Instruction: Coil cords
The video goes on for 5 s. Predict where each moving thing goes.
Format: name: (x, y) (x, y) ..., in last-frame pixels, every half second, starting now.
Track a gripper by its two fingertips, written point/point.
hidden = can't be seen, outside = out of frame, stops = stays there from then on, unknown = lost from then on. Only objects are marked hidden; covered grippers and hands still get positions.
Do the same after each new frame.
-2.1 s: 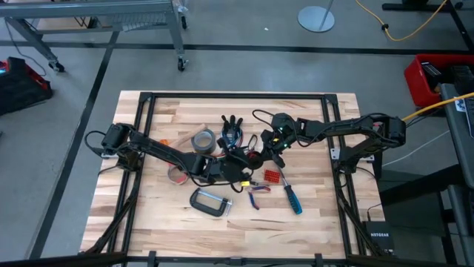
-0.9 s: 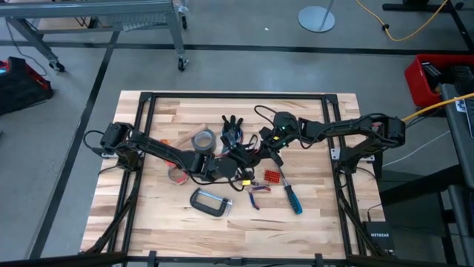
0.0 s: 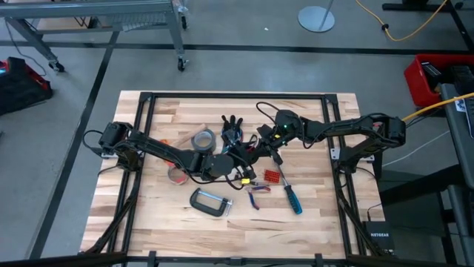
black spool of red wire: (250, 156) (250, 156) (252, 158) (252, 159) (252, 158) (250, 156) (246, 152) (242, 149) stops
robot's left gripper: (256, 141)/(258, 146) (256, 143)/(259, 147) (254, 151)/(256, 154) (254, 158)/(255, 160) (254, 161)/(255, 163) (253, 152)/(255, 155) (254, 157)/(256, 164) (260, 154)/(262, 161) (261, 151)/(262, 158) (262, 153)/(262, 156) (261, 162)/(262, 162)
robot's right gripper: (249, 156)/(249, 156) (250, 157)/(250, 157) (252, 159)/(252, 159) (253, 158)/(253, 158) (252, 158)/(252, 158) (251, 155)/(251, 155) (245, 146)/(245, 146) (243, 150)/(243, 150) stops

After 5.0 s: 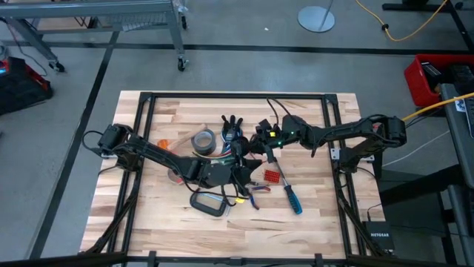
black spool of red wire: (240, 146) (243, 148) (247, 155) (251, 164) (253, 170) (253, 176) (253, 177) (252, 175) (246, 162) (241, 148) (237, 141)
robot's left gripper: (261, 163)/(261, 163) (254, 172)/(254, 172) (247, 176)/(247, 176) (245, 182)/(245, 182) (244, 178)/(244, 178) (251, 177)/(251, 177) (251, 174)/(252, 175) (251, 172)/(252, 175) (250, 164)/(251, 167) (249, 170)/(251, 173) (250, 170)/(252, 172)
robot's right gripper: (241, 148)/(241, 148) (242, 145)/(242, 145) (248, 156)/(248, 156) (251, 163)/(251, 163) (254, 170)/(254, 170) (254, 172)/(254, 172) (254, 175)/(254, 175) (254, 176)/(254, 176) (252, 165)/(252, 165) (247, 144)/(247, 144) (241, 139)/(241, 139)

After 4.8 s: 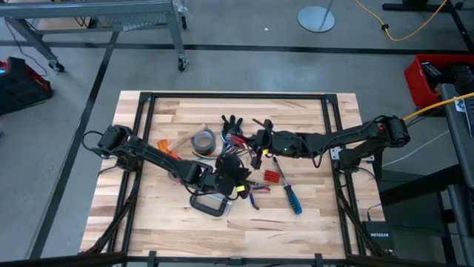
black spool of red wire: (238, 142) (236, 140) (236, 142) (236, 141) (236, 142) (236, 142) (236, 142) (236, 142) (238, 145) (240, 147) (242, 152)
robot's left gripper: (249, 170)/(251, 172) (255, 170)/(257, 172) (255, 169)/(257, 170) (255, 167)/(256, 167) (253, 170)/(254, 170) (250, 177)/(251, 178) (251, 168)/(256, 173) (254, 167)/(259, 172) (255, 165)/(258, 168) (254, 170)/(254, 170) (235, 172)/(235, 172)
robot's right gripper: (242, 140)/(242, 140) (241, 139)/(241, 139) (240, 141)/(240, 141) (240, 141)/(240, 141) (240, 141)/(240, 141) (240, 141)/(240, 141) (240, 141)/(240, 141) (240, 141)/(240, 141) (240, 141)/(240, 141) (240, 142)/(240, 141) (247, 149)/(247, 149)

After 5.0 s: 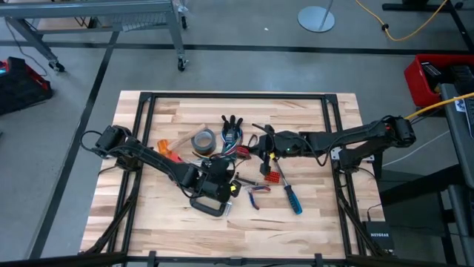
black spool of red wire: (242, 152) (250, 159) (251, 166) (248, 157) (245, 129) (245, 118) (246, 112) stops
robot's left gripper: (235, 172)/(235, 172) (233, 162)/(233, 162) (242, 159)/(242, 159) (243, 168)/(243, 169) (255, 173)/(258, 180) (257, 161)/(260, 164) (255, 146)/(259, 147) (257, 142)/(261, 142) stops
robot's right gripper: (247, 149)/(247, 149) (254, 159)/(254, 159) (256, 165)/(256, 165) (253, 158)/(253, 157) (248, 129)/(248, 129) (251, 113)/(251, 113) (252, 109)/(253, 109) stops

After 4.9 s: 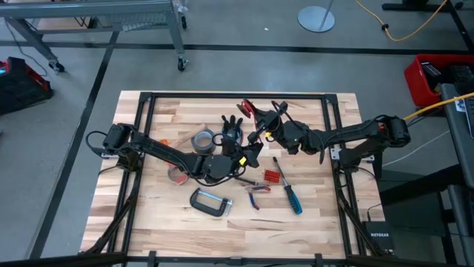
black spool of red wire: (246, 109) (246, 108) (245, 108) (245, 113) (244, 126) (244, 139) stops
robot's left gripper: (259, 141)/(262, 142) (258, 139)/(261, 139) (259, 139)/(259, 139) (253, 144)/(253, 144) (238, 144)/(238, 144) (235, 156)/(235, 156) (247, 167)/(251, 170) (248, 165)/(251, 169) (250, 158)/(253, 161) (254, 166)/(257, 168) (258, 163)/(260, 166)
robot's right gripper: (250, 109)/(250, 108) (251, 107)/(251, 107) (251, 107)/(251, 107) (251, 110)/(251, 110) (245, 132)/(245, 132) (246, 138)/(246, 138) (248, 138)/(248, 138) (251, 142)/(251, 142) stops

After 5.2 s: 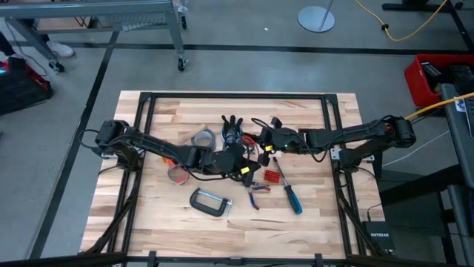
black spool of red wire: (247, 141) (247, 140) (247, 139) (247, 141) (244, 142) (243, 148) (248, 163) (251, 173) (253, 175) stops
robot's left gripper: (258, 163)/(260, 166) (258, 163)/(260, 166) (258, 162)/(259, 163) (252, 165)/(252, 165) (248, 163)/(248, 163) (239, 162)/(239, 162) (236, 162)/(236, 162) (243, 166)/(243, 166) (245, 169)/(245, 169) stops
robot's right gripper: (252, 139)/(252, 139) (249, 139)/(250, 139) (249, 139)/(249, 139) (251, 140)/(251, 140) (247, 143)/(247, 142) (248, 146)/(248, 146) (253, 163)/(253, 163) (256, 174)/(256, 174) (256, 175)/(256, 175) (257, 177)/(257, 177) (259, 179)/(259, 179)

